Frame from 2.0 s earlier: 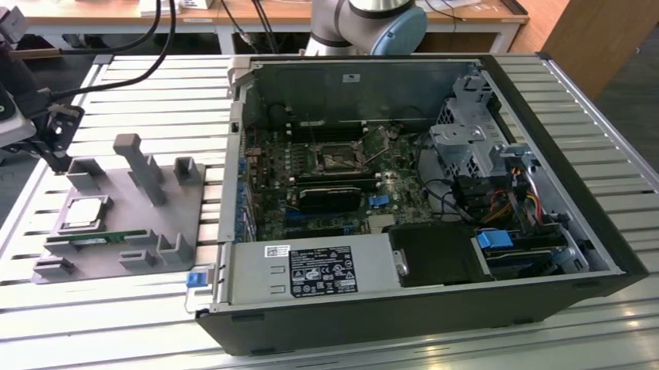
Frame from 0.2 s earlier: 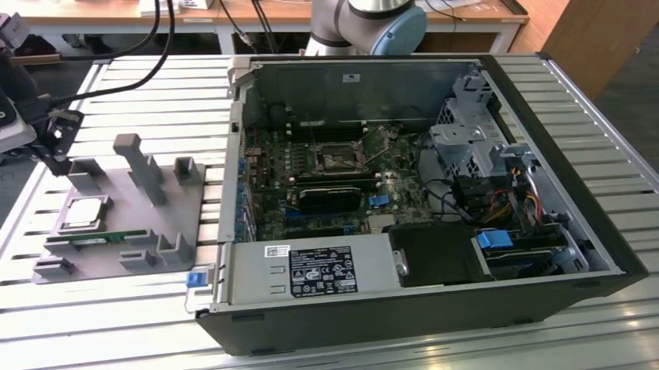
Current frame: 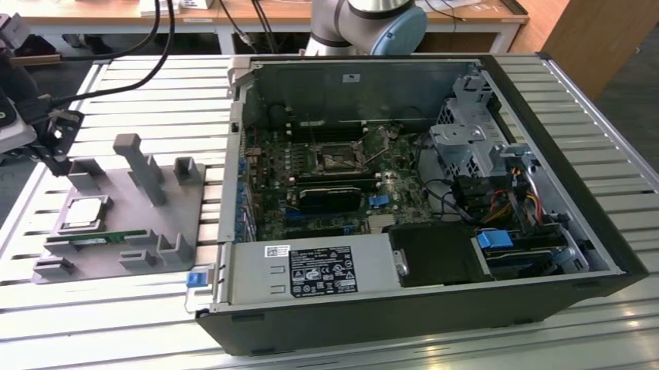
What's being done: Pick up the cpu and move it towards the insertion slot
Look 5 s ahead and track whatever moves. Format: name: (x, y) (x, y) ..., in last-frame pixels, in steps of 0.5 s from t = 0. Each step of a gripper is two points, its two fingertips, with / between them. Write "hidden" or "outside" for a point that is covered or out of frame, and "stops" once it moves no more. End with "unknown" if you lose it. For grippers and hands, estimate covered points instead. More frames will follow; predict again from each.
gripper: (68, 169)/(68, 169) (69, 169)/(68, 169) (69, 170)/(68, 170) (69, 171)/(68, 171) (69, 172)/(68, 172) (69, 173)/(68, 173) (78, 174)/(61, 175) (87, 174)/(52, 177) (95, 174)/(43, 177) (97, 176)/(43, 179) (96, 180)/(43, 184)

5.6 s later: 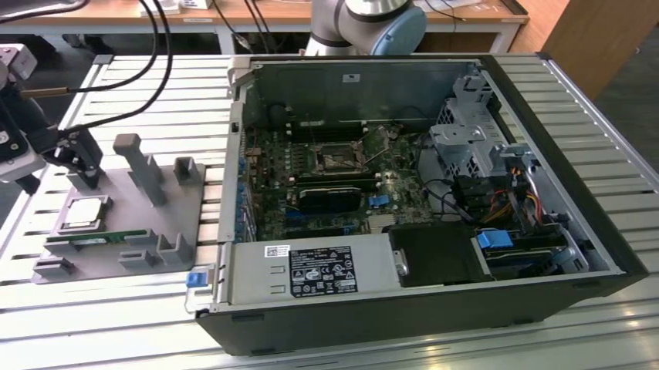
gripper: (96, 183)/(43, 187) (98, 187)/(46, 191) (100, 191)/(49, 195) (102, 194)/(51, 198) (104, 198)/(54, 202) (105, 199)/(55, 203) (105, 200)/(55, 204) (106, 202)/(56, 206) (107, 204)/(59, 208) (107, 207)/(64, 210) (108, 208)/(65, 211)

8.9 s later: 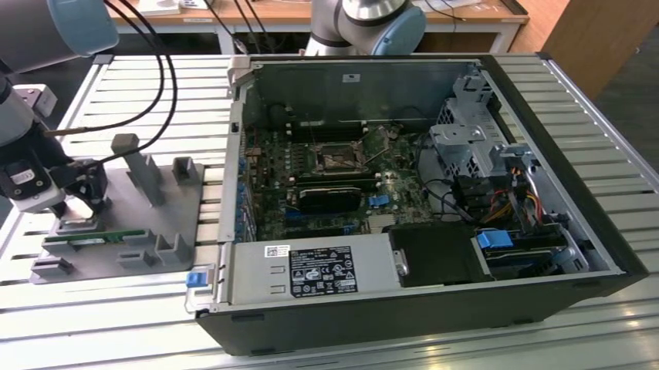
silver square CPU: (78, 209) (77, 207) (75, 205) (73, 203) (72, 202) (69, 199) (68, 198) (65, 195) stops
gripper: (100, 208)/(70, 210) (99, 206)/(68, 209) (98, 206)/(67, 208) (97, 204)/(66, 206) (95, 202)/(64, 204) (93, 200)/(62, 202) (91, 198)/(60, 200) (89, 195)/(57, 197) stops

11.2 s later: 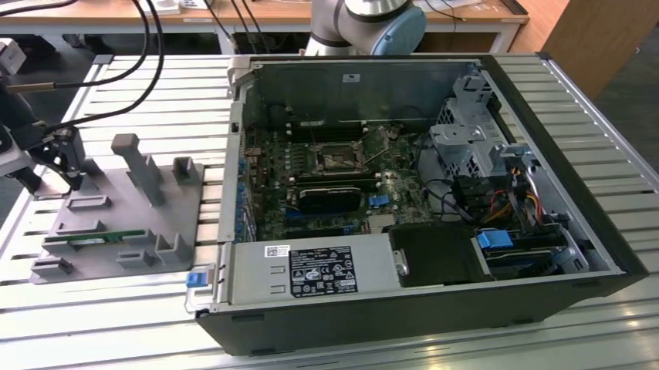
silver square CPU: (53, 183) (52, 181) (50, 180) (49, 179) (48, 178) (47, 176) (46, 175) (45, 174) stops
gripper: (79, 183)/(45, 186) (78, 182)/(44, 184) (77, 180)/(43, 182) (76, 179)/(41, 181) (75, 178)/(40, 180) (74, 176)/(39, 179) (73, 175)/(38, 178) (72, 175)/(38, 177) (71, 173)/(36, 175) stops

